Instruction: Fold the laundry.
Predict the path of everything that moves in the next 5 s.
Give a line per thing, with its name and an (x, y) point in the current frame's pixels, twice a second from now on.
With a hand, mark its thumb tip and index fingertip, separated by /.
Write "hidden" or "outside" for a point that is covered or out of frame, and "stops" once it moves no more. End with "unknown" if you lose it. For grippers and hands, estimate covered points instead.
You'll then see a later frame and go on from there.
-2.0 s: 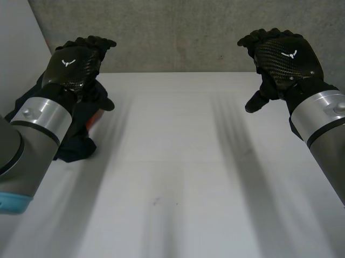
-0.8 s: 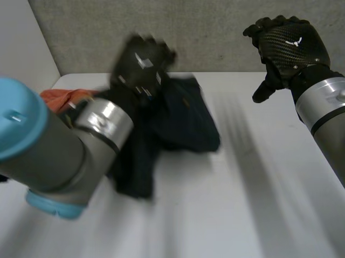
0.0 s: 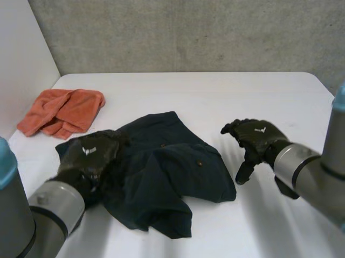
dark navy shorts: (151, 170) (153, 169) (172, 76) (158, 140) (156, 149) (156, 148) (156, 146) (157, 144) (161, 141) (166, 140) (173, 105)
left robot hand: (115, 177)/(127, 141) (131, 184)/(137, 159) (75, 20)/(83, 9) (118, 95)/(112, 53) (102, 129)/(111, 79) (92, 161)/(103, 119) (81, 192)/(94, 159) (81, 185)/(93, 161) (84, 164)/(95, 147) (90, 132)/(97, 123) (72, 76)/(78, 64)
right robot hand: (240, 181)/(223, 132) (216, 184)/(208, 156) (275, 25)/(267, 11) (224, 89)/(212, 53) (231, 137)/(213, 89) (220, 157)/(206, 119) (209, 177)/(198, 149) (212, 167)/(201, 144) (215, 163)/(206, 142) (216, 175)/(209, 152) (254, 87)/(246, 68)

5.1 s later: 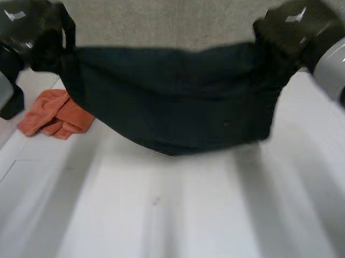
dark navy shorts: (175, 95) (201, 132) (170, 74) (178, 120) (181, 156) (182, 163) (182, 163) (182, 163) (181, 161) (180, 158) (180, 157)
left robot hand: (66, 60)/(72, 47) (106, 71)/(110, 60) (87, 70)/(93, 60) (103, 126)/(115, 109) (118, 146)/(140, 112) (127, 147)/(148, 113) (135, 143)/(152, 114) (143, 139)/(157, 115) (134, 136)/(144, 117) (124, 134)/(130, 119) (116, 137)/(127, 111)
right robot hand: (265, 58)/(257, 41) (243, 67)/(234, 53) (233, 59)/(225, 44) (237, 135)/(226, 116) (252, 191)/(234, 167) (255, 202)/(236, 177) (255, 202)/(236, 177) (255, 203)/(236, 176) (254, 197)/(235, 171) (252, 190)/(233, 162) (274, 199)/(252, 162)

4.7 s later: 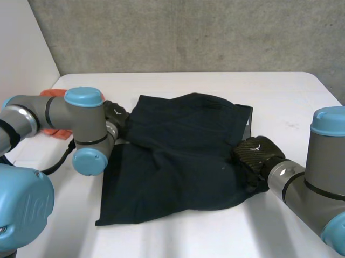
dark navy shorts: (180, 157) (181, 157) (180, 154) (180, 152) (180, 150) (196, 168) (203, 170) (204, 170) (204, 169) (204, 167) (203, 152)
left robot hand: (124, 135)/(129, 119) (110, 139)/(126, 105) (93, 219)/(110, 175) (97, 212)/(112, 175) (107, 197)/(118, 173) (80, 220)/(112, 181) (114, 194)/(138, 152) (128, 203)/(145, 170) (132, 220)/(145, 194) (133, 212)/(146, 188) (127, 167)/(138, 147)
right robot hand: (250, 188)/(233, 156) (289, 207)/(265, 166) (259, 203)/(238, 169) (250, 191)/(231, 163) (250, 181)/(231, 158) (278, 207)/(253, 182) (278, 196)/(257, 168) (277, 192)/(257, 164) (278, 191)/(259, 165) (280, 183)/(261, 160) (285, 149)/(271, 130)

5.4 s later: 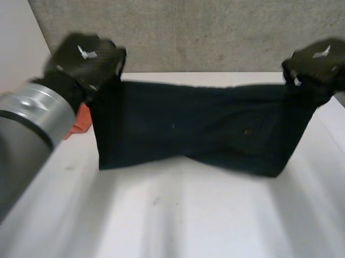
dark navy shorts: (199, 124) (199, 99) (192, 128) (185, 156) (183, 167) (190, 152) (192, 146) stops
left robot hand: (112, 87)/(121, 73) (129, 37)/(136, 23) (127, 98)/(135, 85) (124, 160)/(135, 147) (127, 180)/(138, 163) (137, 140)/(144, 112) (139, 131)/(146, 95) (134, 142)/(144, 102) (130, 154)/(142, 109) stops
right robot hand: (295, 91)/(286, 75) (263, 57)/(254, 41) (267, 113)/(251, 93) (270, 169)/(248, 144) (270, 185)/(247, 155) (264, 143)/(248, 103) (261, 135)/(249, 94) (259, 151)/(248, 114) (257, 167)/(248, 133) (253, 170)/(246, 142) (270, 156)/(261, 133)

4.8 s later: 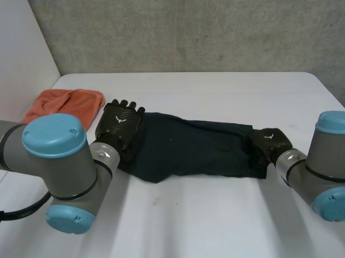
dark navy shorts: (189, 147) (193, 148) (193, 148) (210, 151) (226, 153) (233, 155) stops
left robot hand: (129, 156)/(142, 110) (127, 154)/(141, 105) (127, 154)/(140, 106) (126, 153)/(139, 105) (124, 152)/(137, 104) (123, 153)/(136, 104) (122, 153)/(134, 105) stops
right robot hand: (254, 166)/(249, 143) (292, 142)/(280, 118) (260, 168)/(253, 139) (269, 149)/(260, 125) (277, 130)/(267, 112) (303, 141)/(292, 120) (317, 167)/(304, 138) (314, 164)/(301, 137) (319, 156)/(306, 136) (318, 163)/(305, 133) (316, 166)/(303, 135)

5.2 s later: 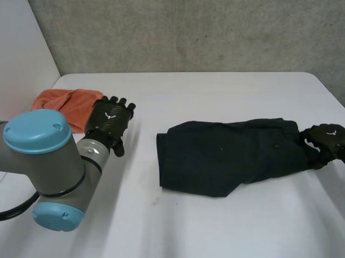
dark navy shorts: (233, 155) (230, 153) (201, 153) (193, 154) (192, 155) (191, 157) (190, 157) (190, 157) (189, 154) (226, 128) (275, 94)
left robot hand: (120, 154)/(132, 106) (120, 152)/(132, 104) (111, 143)/(122, 93) (123, 139)/(134, 92) (140, 137)/(151, 94) (157, 135)/(169, 97) (157, 131)/(183, 74) (155, 146)/(184, 84) (154, 149)/(183, 87) (155, 147)/(183, 85) (155, 144)/(182, 83)
right robot hand: (315, 167)/(302, 138) (305, 137)/(295, 118) (193, 159)/(173, 134) (181, 160)/(160, 129) (199, 152)/(181, 115) (217, 144)/(203, 102) (238, 171)/(226, 126) (226, 186)/(217, 141) (218, 175)/(213, 142) (250, 138)/(247, 115) (295, 99)/(292, 80)

